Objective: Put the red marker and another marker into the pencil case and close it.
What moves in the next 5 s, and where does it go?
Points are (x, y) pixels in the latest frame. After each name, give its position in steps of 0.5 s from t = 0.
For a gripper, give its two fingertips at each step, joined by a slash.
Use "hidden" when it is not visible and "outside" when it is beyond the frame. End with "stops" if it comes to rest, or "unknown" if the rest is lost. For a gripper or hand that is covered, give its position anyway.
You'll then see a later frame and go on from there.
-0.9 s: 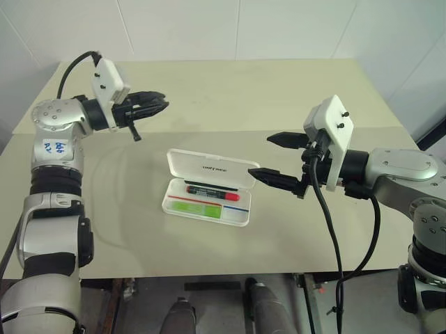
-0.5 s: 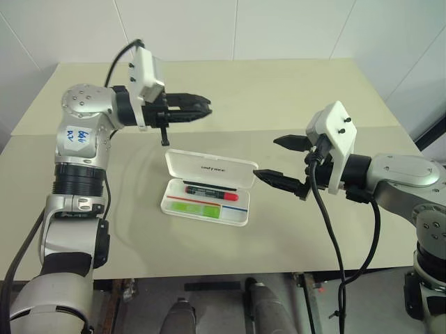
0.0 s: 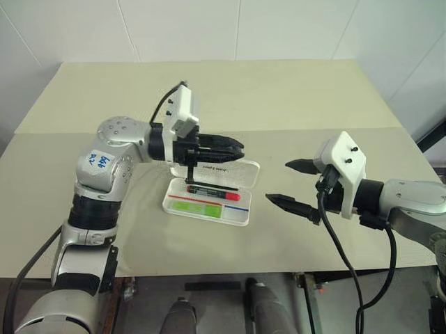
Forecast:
small blue and white eraser: (233, 149) (239, 192) (237, 207) (239, 209) (238, 213) stops
left gripper: (244, 146)/(245, 155) (251, 190)/(251, 198) (247, 205)/(247, 212) (250, 207)/(249, 215) (248, 201)/(244, 225) (256, 191)/(251, 227) (278, 149)/(276, 195) (247, 93)/(255, 120) (189, 74)/(192, 78) (168, 125)/(171, 127) (185, 150)/(187, 152)
right gripper: (285, 164)/(265, 195) (286, 164)/(265, 193) (288, 165)/(266, 194) (290, 167)/(268, 196) (291, 166)/(268, 194) (292, 166)/(269, 194) (295, 166)/(273, 195) (300, 161)/(278, 191) (282, 141)/(259, 171) (275, 145)/(254, 176) (279, 150)/(258, 180)

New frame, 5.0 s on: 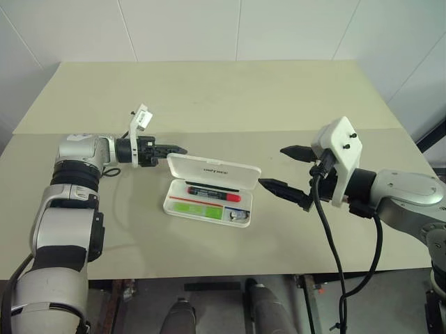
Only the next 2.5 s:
white pencil case: (212, 190) (210, 201) stops
left gripper: (185, 150)/(187, 152) (183, 182)/(185, 184) (191, 189)/(193, 191) (199, 184)/(202, 186) (210, 136)/(213, 143) (192, 135)/(200, 168)
right gripper: (279, 150)/(258, 180) (283, 153)/(261, 182) (284, 153)/(262, 182) (285, 154)/(263, 183) (268, 164)/(251, 194) (267, 168)/(255, 200)

